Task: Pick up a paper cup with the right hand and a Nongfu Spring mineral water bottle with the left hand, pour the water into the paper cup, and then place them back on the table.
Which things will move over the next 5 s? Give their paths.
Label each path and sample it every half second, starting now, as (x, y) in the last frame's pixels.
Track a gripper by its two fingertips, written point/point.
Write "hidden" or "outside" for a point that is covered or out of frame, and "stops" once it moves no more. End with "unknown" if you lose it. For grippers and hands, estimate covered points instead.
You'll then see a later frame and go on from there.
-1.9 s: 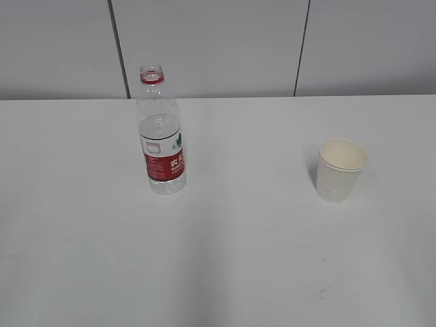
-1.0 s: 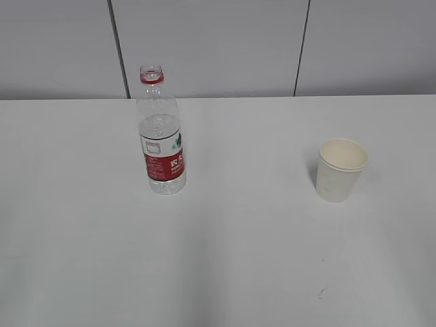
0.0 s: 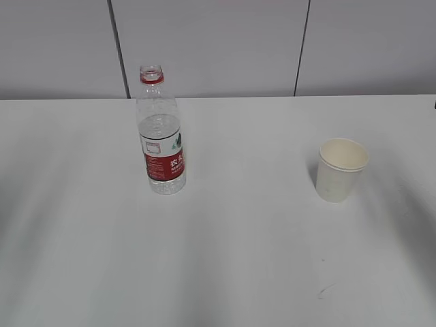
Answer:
white paper cup: (340, 170) (340, 170) (340, 170) (340, 170) (340, 170) (340, 170) (340, 169) (338, 165) (334, 163) (327, 166) (316, 171)
robot's left gripper: outside outside outside/(27, 103) outside/(34, 111) outside/(40, 114) outside/(40, 115) outside/(40, 115) outside/(40, 115) (6, 104)/(45, 119) (22, 116)/(59, 131) (66, 136)/(95, 148)
robot's right gripper: outside (385, 118)/(427, 109) (360, 170)/(396, 162) (350, 191)/(384, 188) (353, 204)/(387, 202) (343, 203)/(376, 199) (327, 188)/(358, 184) (316, 175)/(346, 171) (313, 171)/(340, 167) (311, 172)/(335, 167) (291, 184)/(312, 174)

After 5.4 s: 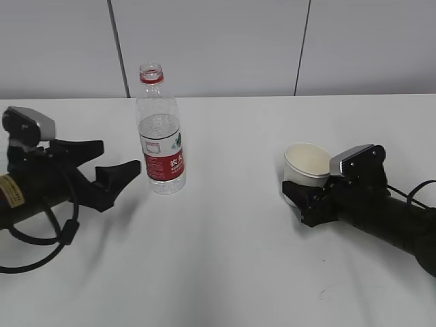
clear water bottle with red label: (161, 134) (160, 133) (155, 130) (146, 124) (139, 112) (138, 105) (140, 110) (142, 111) (144, 110) (147, 109) (148, 107)
white paper cup: (306, 175) (305, 176) (302, 178) (282, 180) (250, 174) (230, 167) (227, 166) (224, 169) (223, 173) (222, 176) (221, 177)
robot's left gripper: (109, 151)/(134, 165) (153, 143)/(177, 156) (151, 139)/(170, 144) (151, 138)/(168, 143) (135, 108)/(154, 117) (134, 98)/(152, 115) (138, 98)/(151, 118) (136, 97)/(147, 118) (135, 92)/(144, 114) (136, 92)/(143, 114) (134, 84)/(141, 107)
robot's right gripper: (288, 187)/(309, 176) (287, 187)/(308, 176) (284, 190)/(304, 178) (265, 196)/(282, 180) (226, 189)/(242, 172) (213, 181)/(228, 164) (210, 178)/(225, 161) (207, 186)/(221, 167) (206, 193)/(218, 173) stops

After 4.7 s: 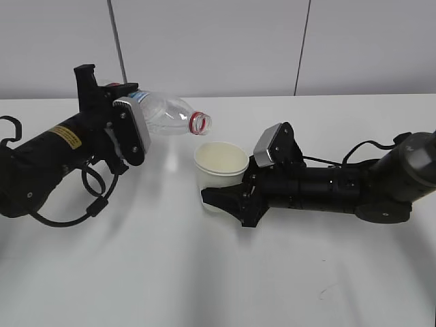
clear water bottle with red label: (148, 109) (148, 105) (147, 103) (147, 102) (147, 101) (147, 101) stops
robot's left gripper: (136, 90)/(143, 112) (134, 84)/(141, 107) (134, 80)/(140, 102) stops

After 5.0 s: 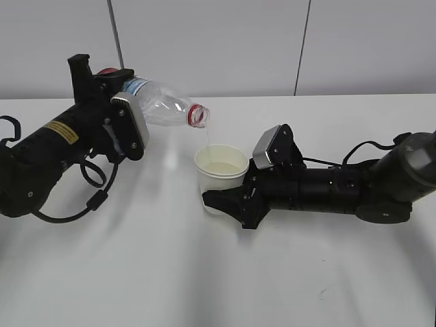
clear water bottle with red label: (146, 98) (136, 93) (127, 88) (118, 83) (120, 104) (123, 121) stops
white paper cup: (222, 180) (224, 175) (226, 170) (228, 166) (232, 160) (239, 154) (260, 148) (281, 142) (300, 138) stops
robot's left gripper: (131, 77)/(139, 99) (127, 77)/(141, 98) (118, 82)/(139, 94) (120, 97)/(140, 98) (126, 121)/(145, 122) (124, 131)/(143, 132) stops
robot's right gripper: (207, 196)/(219, 176) (207, 193)/(220, 174) (209, 186)/(222, 169) (211, 179)/(226, 163) (212, 173)/(228, 158) (220, 163)/(237, 151) (263, 152)/(282, 144) (279, 145)/(300, 137) (282, 147)/(303, 141) stops

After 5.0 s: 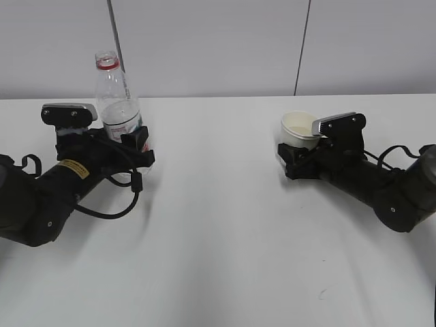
robot's left gripper: (124, 131)/(143, 132) (124, 131)/(143, 132) (124, 131)/(143, 132) (124, 130)/(143, 132) (123, 130)/(144, 132) (120, 130)/(148, 132) (114, 124)/(144, 129) (87, 122)/(120, 127) (57, 150)/(93, 151) (70, 188)/(107, 189) (10, 210)/(56, 213)
robot's right gripper: (283, 149)/(305, 142) (282, 149)/(306, 142) (282, 149)/(309, 141) (286, 155)/(313, 147) (299, 163)/(328, 155) (311, 155)/(342, 146) (317, 153)/(349, 144) (327, 148)/(360, 136) (344, 149)/(380, 142) (379, 178)/(420, 180) (409, 202)/outside

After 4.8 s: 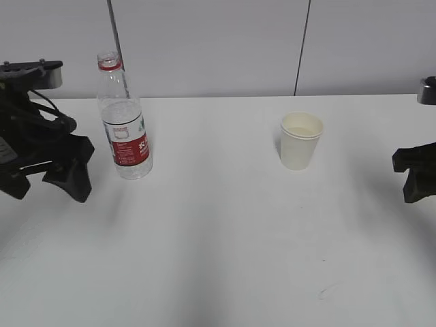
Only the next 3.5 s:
robot's left gripper: (34, 190)/(77, 192) (5, 215)/(51, 216) outside/(38, 206) outside outside outside stops
robot's right gripper: (408, 192)/outside (417, 205)/outside outside outside outside outside outside outside

